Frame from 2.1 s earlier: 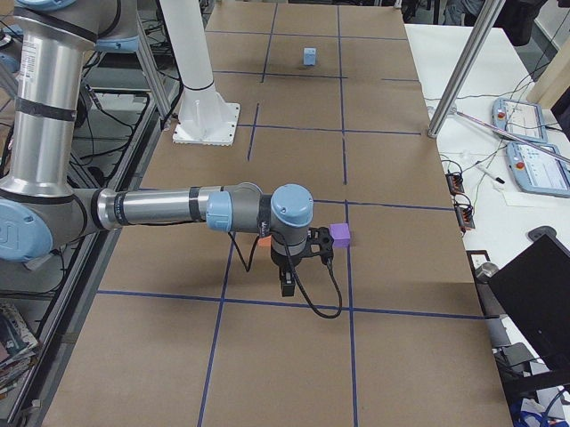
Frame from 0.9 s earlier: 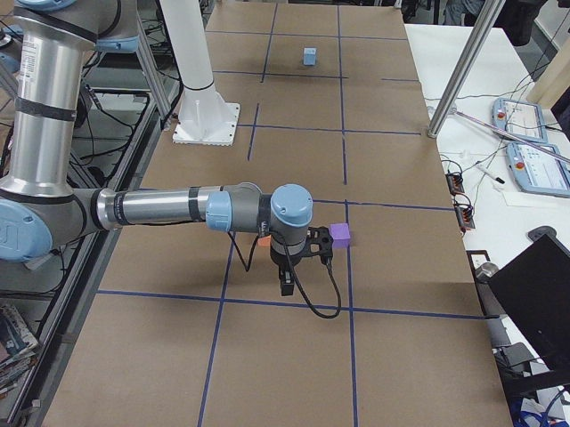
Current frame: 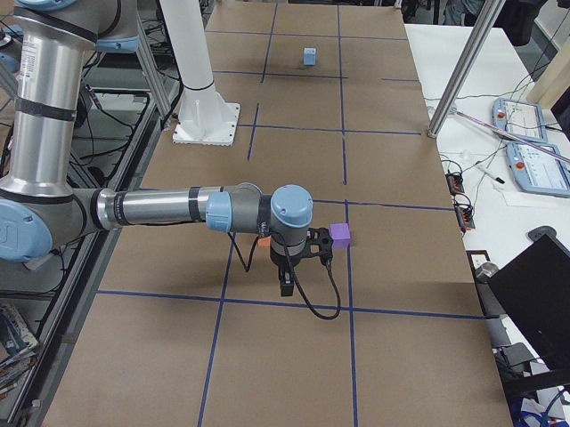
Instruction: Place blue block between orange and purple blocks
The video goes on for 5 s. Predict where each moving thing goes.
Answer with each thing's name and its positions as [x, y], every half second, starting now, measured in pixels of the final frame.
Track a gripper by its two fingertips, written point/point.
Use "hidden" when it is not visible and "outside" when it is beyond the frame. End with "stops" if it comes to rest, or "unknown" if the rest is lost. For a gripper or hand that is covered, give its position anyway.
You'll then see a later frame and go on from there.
light blue block: [309, 56] [309, 56] [309, 56] [309, 56] [309, 56] [311, 58] [315, 61] [318, 77] [315, 104] [313, 121] [312, 124]
robot's left gripper: outside outside/[309, 5] [312, 21]/[310, 27] [306, 44]/[305, 52] [304, 51]/[303, 60] [308, 56]/[307, 65] [312, 62]/[312, 68] [319, 80]/[318, 86] [312, 107]/[310, 114] [315, 123]/[313, 131] [313, 125]/[312, 132]

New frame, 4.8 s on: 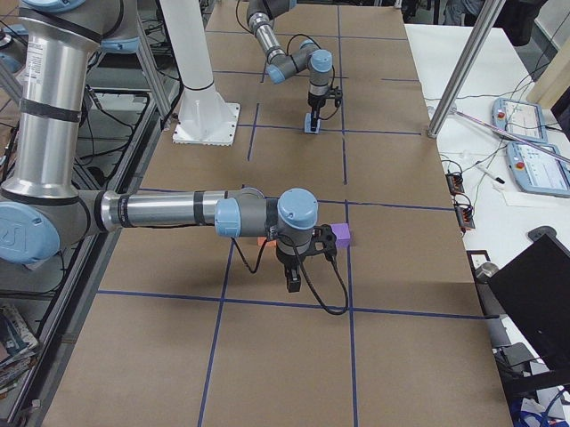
light blue block: [312, 124] [312, 124] hidden hidden hidden [312, 125] [312, 125] [312, 125] [312, 125] [317, 125] [323, 126]
robot's left gripper: [313, 124]/[312, 132] [312, 122]/[312, 133] [316, 113]/[316, 124] [312, 82]/[312, 90] [305, 58]/[305, 66] [306, 53]/[306, 61] stops
robot's right gripper: [286, 257]/[291, 286] [288, 255]/[293, 285] [296, 234]/[299, 262] [309, 189]/[311, 214] [309, 135]/[310, 154] [314, 106]/[314, 122] [318, 106]/[317, 121] [314, 114]/[313, 127] [311, 119]/[311, 131] [314, 121]/[314, 129] [324, 125]/[323, 134]

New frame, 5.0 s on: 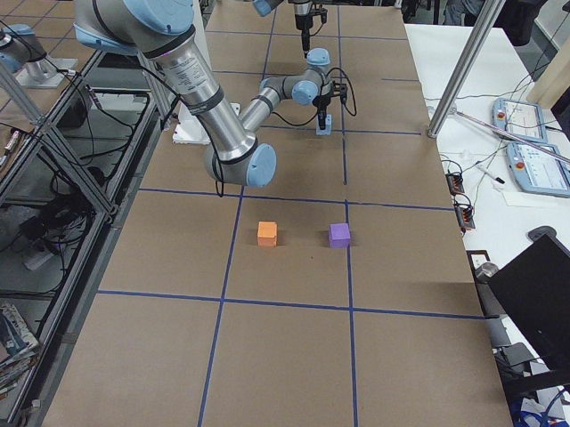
light blue block: [323, 125] [316, 152] [309, 179] [304, 204] [304, 214] [305, 223] [305, 233] stops
robot's right gripper: [323, 123]/[323, 133] [319, 149]/[318, 159] [313, 180]/[311, 190] [297, 211]/[297, 223] [298, 223]/[298, 235] [305, 223]/[305, 235] [305, 227]/[305, 238] [306, 227]/[306, 238] [306, 224]/[306, 239] [307, 216]/[307, 235] [309, 212]/[307, 233]

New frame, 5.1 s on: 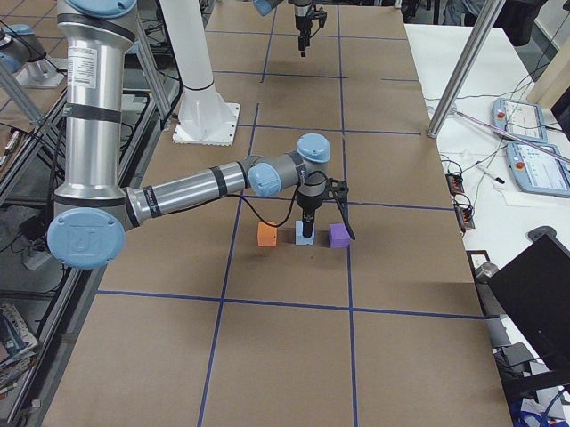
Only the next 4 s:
robot's left gripper: [306, 49]/[302, 59] [322, 36]/[315, 45] [334, 8]/[328, 15] outside/[322, 5] outside/[318, 4] outside/[316, 3] outside/[312, 2] outside outside
robot's right gripper: [309, 214]/[307, 236] [303, 231]/[302, 257] [300, 247]/[298, 275] [297, 259]/[296, 288] [293, 261]/[294, 291] [293, 258]/[295, 287] [300, 253]/[304, 282] stops

